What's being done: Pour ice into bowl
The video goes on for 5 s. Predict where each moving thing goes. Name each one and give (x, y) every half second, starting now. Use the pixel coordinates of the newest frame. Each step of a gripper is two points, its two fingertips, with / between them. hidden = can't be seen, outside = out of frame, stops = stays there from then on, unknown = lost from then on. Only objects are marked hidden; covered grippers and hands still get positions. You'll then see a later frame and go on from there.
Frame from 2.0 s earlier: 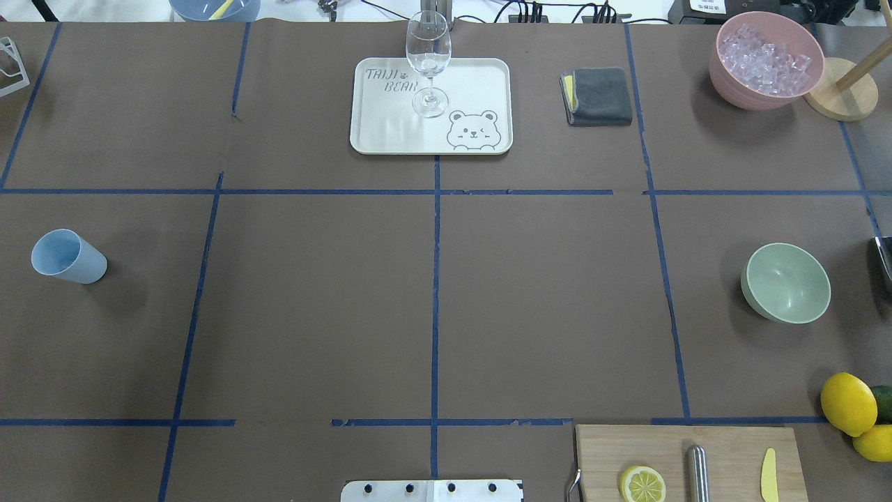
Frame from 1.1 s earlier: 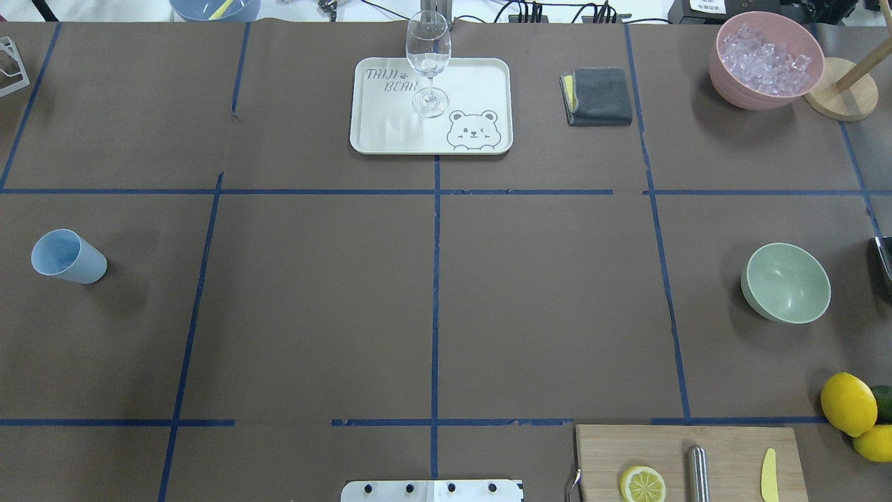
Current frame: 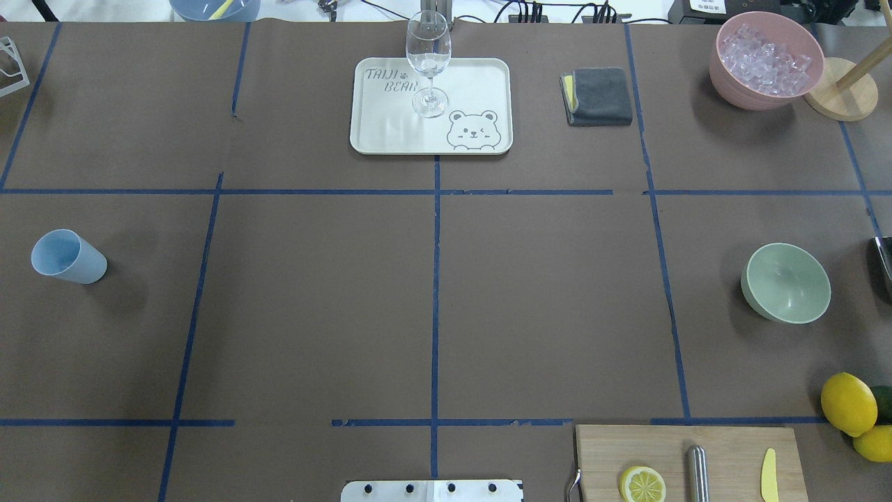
green bowl: (786, 283) (786, 283) (786, 283) (786, 283) (772, 281) (673, 241) (515, 211) (368, 226) (318, 252) (312, 264) (312, 265)
robot's right gripper: outside (843, 261)/(890, 251) (802, 279)/(845, 271) (803, 286)/(823, 282) (804, 280)/(806, 280) (707, 232)/(709, 232) (546, 211)/(548, 211) (407, 231)/(410, 231) (352, 253)/(355, 253) (346, 265)/(351, 265) (363, 202)/(407, 205)

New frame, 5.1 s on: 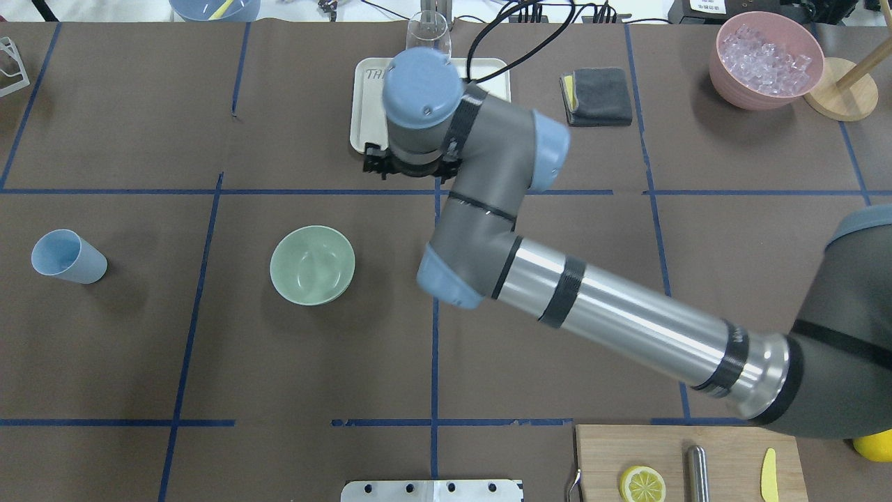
robot's left gripper: outside outside outside outside outside/(32, 177) outside/(40, 221) (12, 259)/(64, 269) (29, 287)/(80, 293) (53, 284)/(103, 290) (53, 281)/(103, 289) (43, 253)/(95, 262)
robot's right gripper: (386, 176)/(438, 180) (586, 101)/(636, 96) (809, 107)/(854, 92) outside outside outside stops

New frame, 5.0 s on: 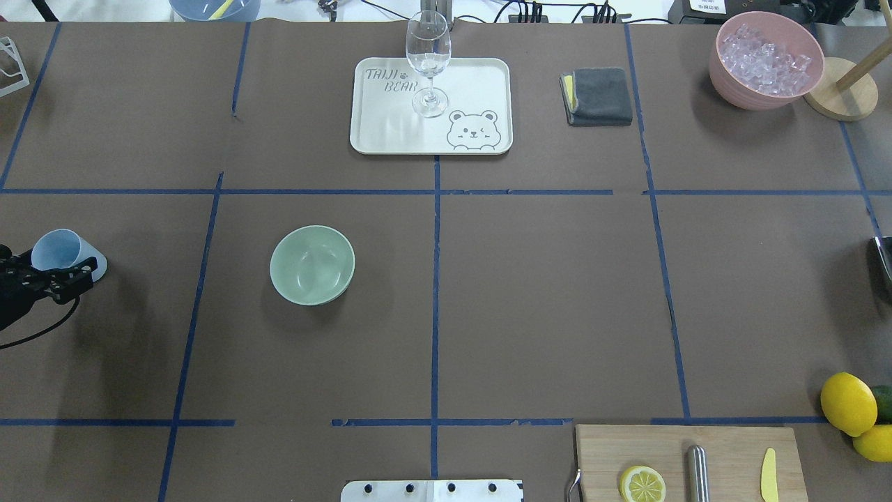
light blue cup: (68, 257) (74, 245) (77, 242) (77, 234) (73, 208) (108, 174) (163, 159) (224, 154) (272, 189) (271, 194) (260, 190)
ice cubes: hidden hidden hidden hidden (81, 202) (114, 180) (165, 162) (221, 154) (272, 192) (272, 204) hidden
robot's left gripper: (43, 253)/(95, 262) (60, 245)/(110, 254) (63, 243)/(112, 252) (71, 239)/(106, 246) (65, 203)/(103, 221) (108, 159)/(145, 184) (129, 126)/(166, 157) (204, 128)/(236, 160) (253, 165)/(276, 196) (260, 173)/(272, 203) (256, 167)/(256, 194)

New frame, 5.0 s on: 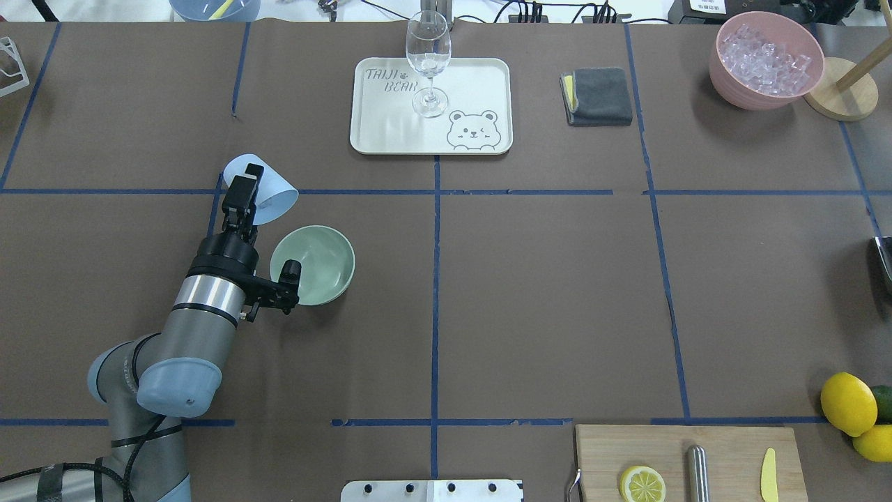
light blue cup: (261, 190) (257, 188) (259, 192) (259, 192) (256, 193) (256, 201) (259, 203) (250, 204) (216, 212) (175, 208) (133, 204)
ice cubes: hidden (307, 255) (319, 268) stops
robot's left gripper: (256, 167)/(256, 194) (254, 167)/(250, 192) (258, 172)/(252, 197) (257, 173)/(252, 198) (253, 171)/(251, 196) (233, 172)/(252, 200) (242, 183)/(281, 211) (249, 182)/(292, 202) (198, 204)/(236, 224) (150, 203)/(188, 228) (128, 194)/(164, 218)

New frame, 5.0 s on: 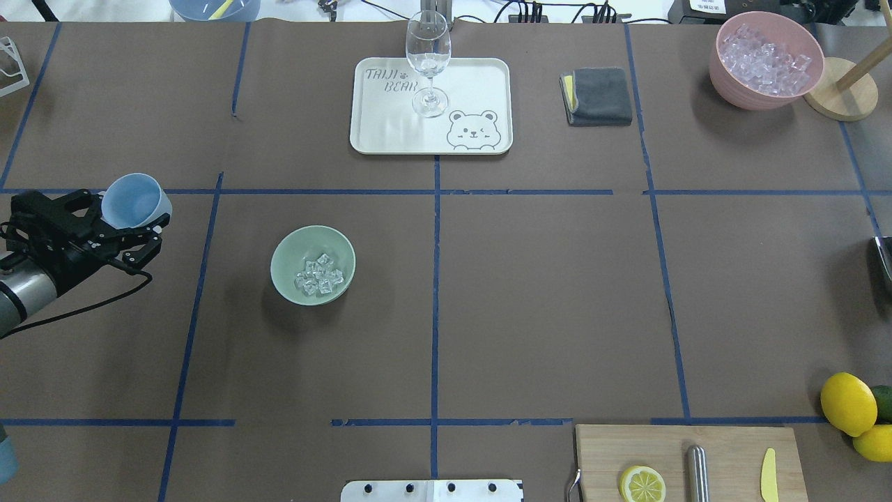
light blue cup: (135, 204) (85, 222) (64, 234) (61, 238) (61, 246) stops
robot's left gripper: (130, 193)/(166, 217) (77, 221)/(114, 232) (58, 238)/(94, 240) (54, 242)/(89, 243) (55, 247)/(90, 248) (43, 248)/(92, 250) (17, 227)/(70, 234) outside/(1, 186) outside outside outside
robot's right gripper: outside outside outside outside outside outside outside outside outside outside (758, 151)/(803, 136)

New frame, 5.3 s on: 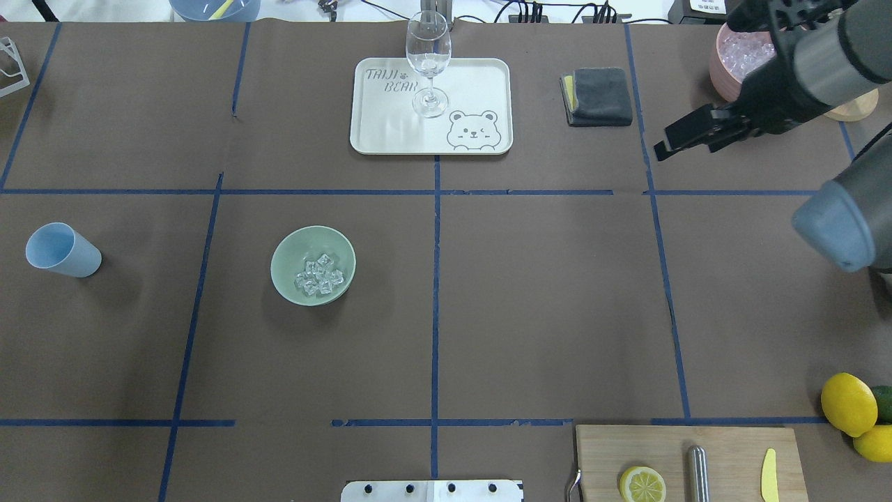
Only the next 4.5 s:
green bowl: (312, 265) (312, 265) (312, 265) (312, 265) (312, 265) (312, 265) (310, 266) (305, 263) (337, 228) (442, 188)
ice cubes: (319, 275) (319, 275) (319, 275) (319, 275) (319, 275) (319, 275) (316, 276) (311, 272) (343, 240) (441, 203)
robot's right gripper: (656, 155)/(704, 147) (489, 183)/(550, 181) (360, 203)/(422, 203) (327, 232)/(382, 232) (334, 253)/(381, 252) (335, 267)/(372, 266) (343, 271)/(355, 271) (344, 271)/(347, 271) (358, 232)/(361, 232) (485, 190)/(487, 190)

